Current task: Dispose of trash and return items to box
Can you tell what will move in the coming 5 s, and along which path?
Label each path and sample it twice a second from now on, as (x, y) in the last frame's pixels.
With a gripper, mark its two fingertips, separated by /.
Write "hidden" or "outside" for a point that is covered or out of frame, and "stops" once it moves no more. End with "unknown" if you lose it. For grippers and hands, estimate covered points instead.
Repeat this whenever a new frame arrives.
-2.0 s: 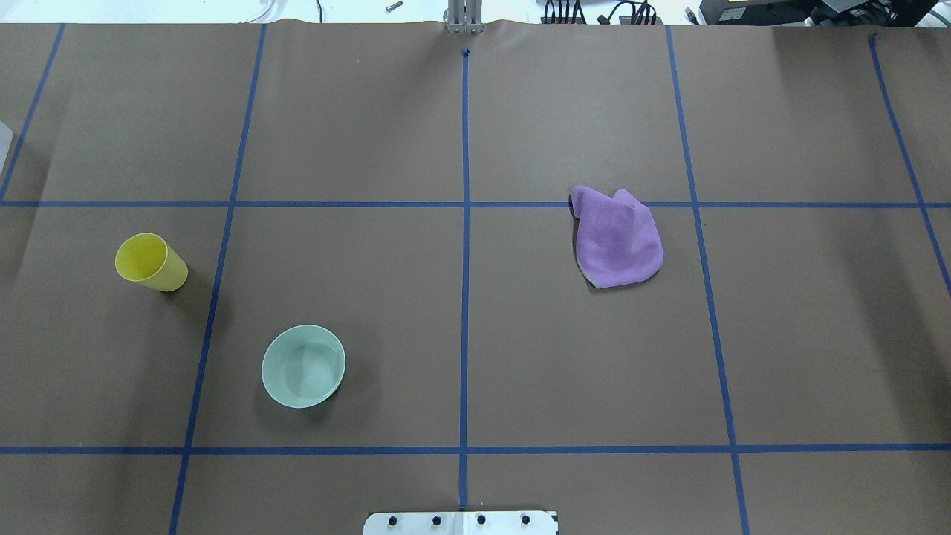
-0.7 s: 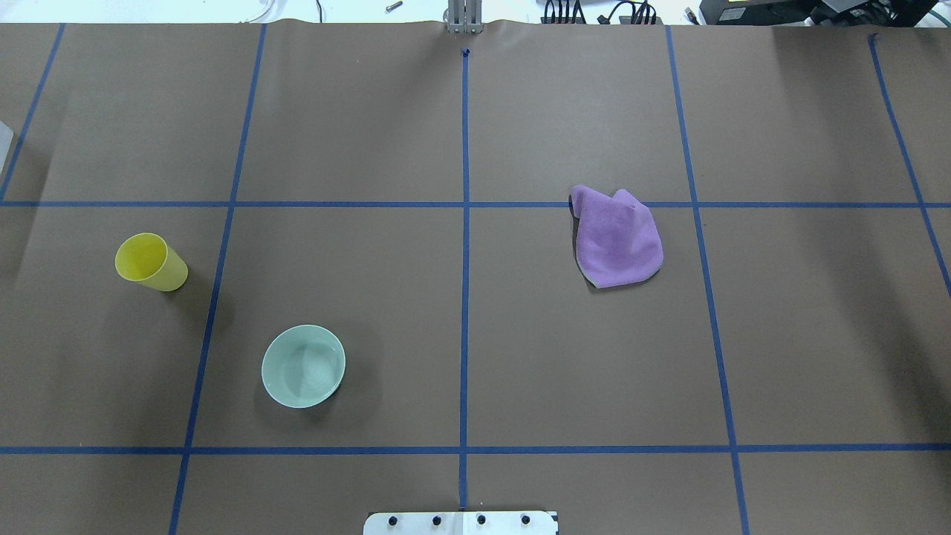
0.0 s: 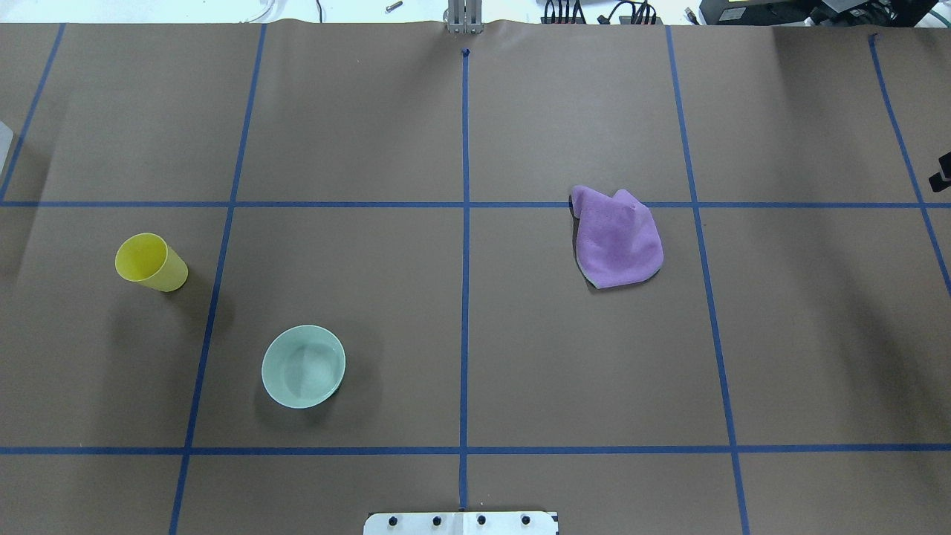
yellow cup: (152, 262) (152, 262) (152, 262) (152, 262) (152, 262) (152, 259) (39, 196) hidden hidden hidden hidden
robot's left gripper: outside (25, 225)/(74, 232) (72, 232)/(121, 237) (100, 240)/(147, 246) (120, 250)/(147, 255) (123, 250)/(124, 250) (6, 183)/(7, 183) outside outside outside outside
robot's right gripper: (912, 184)/outside (880, 184)/(941, 179) stops

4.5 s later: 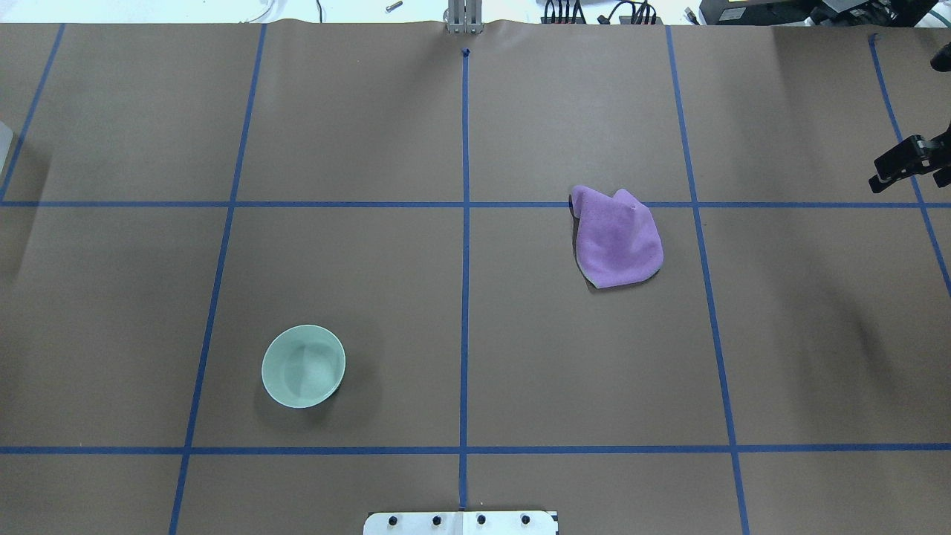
pale green bowl: (303, 366) (303, 366) (303, 366) (303, 366) (303, 366) (303, 366) (303, 366) (303, 366) (303, 366) (313, 365) (308, 343)
robot's left gripper: outside outside outside outside outside (54, 238)/(117, 242) (159, 330)/(218, 345) (218, 335)/(269, 350) (254, 344)/(294, 354) (280, 351)/(281, 352) (257, 313)/(258, 313)

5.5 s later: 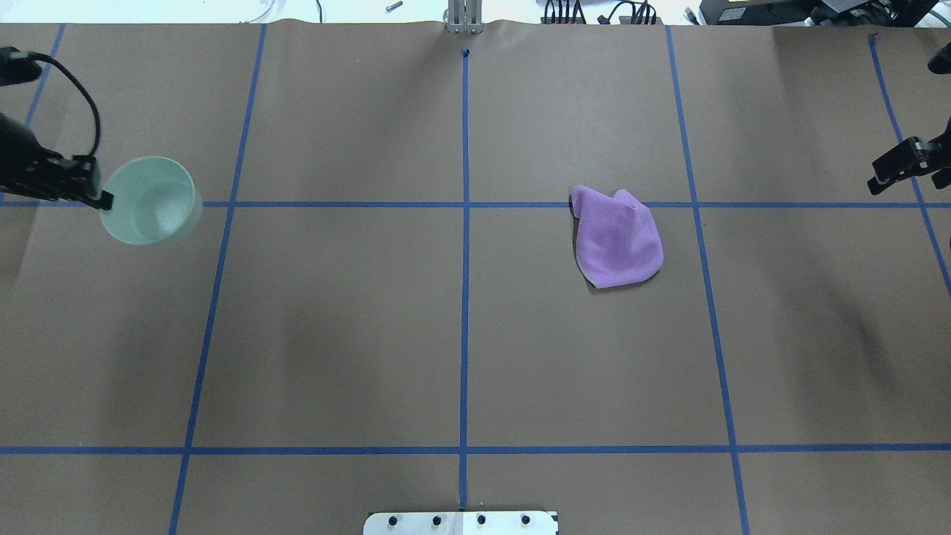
robot's left gripper: (116, 209)/(117, 209) outside outside outside outside outside outside outside outside outside outside
robot's right gripper: (874, 190)/(936, 184) (874, 190)/(935, 184) (874, 189)/(935, 184) (873, 185)/(934, 179) (872, 184)/(934, 178) (870, 182)/(932, 176) (868, 180)/(930, 175) (861, 177)/(923, 173) (774, 176)/(836, 177) (662, 200)/(721, 202) (620, 220)/(670, 223)

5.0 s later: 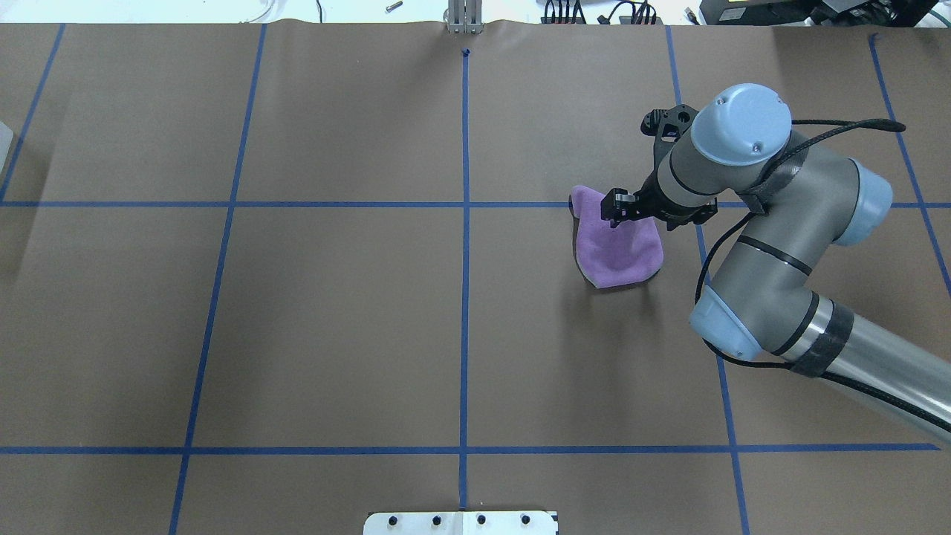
purple cloth: (615, 238) (617, 238) (618, 238) (673, 219) (911, 193) hidden hidden hidden hidden hidden hidden
robot's right gripper: (620, 220)/(671, 223) (633, 222)/(647, 223) (646, 206)/(648, 206) (717, 180)/(720, 180) (950, 169)/outside outside outside outside outside outside outside

